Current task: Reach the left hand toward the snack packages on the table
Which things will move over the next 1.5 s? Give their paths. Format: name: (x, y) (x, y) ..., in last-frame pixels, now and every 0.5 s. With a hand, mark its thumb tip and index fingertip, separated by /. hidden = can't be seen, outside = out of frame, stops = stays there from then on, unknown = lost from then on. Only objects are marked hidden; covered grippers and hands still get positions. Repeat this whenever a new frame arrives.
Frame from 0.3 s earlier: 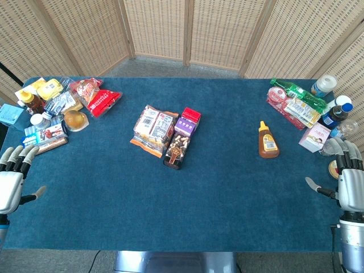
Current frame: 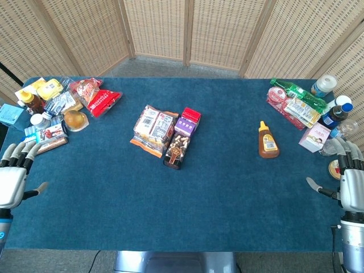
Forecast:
left hand: (47, 183)/(42, 144) (86, 156)/(95, 120) (120, 140)/(136, 108) (146, 137)/(160, 110)
right hand: (307, 178)/(332, 139) (308, 178)/(333, 138) (310, 177)/(338, 138) (313, 177)/(344, 137)

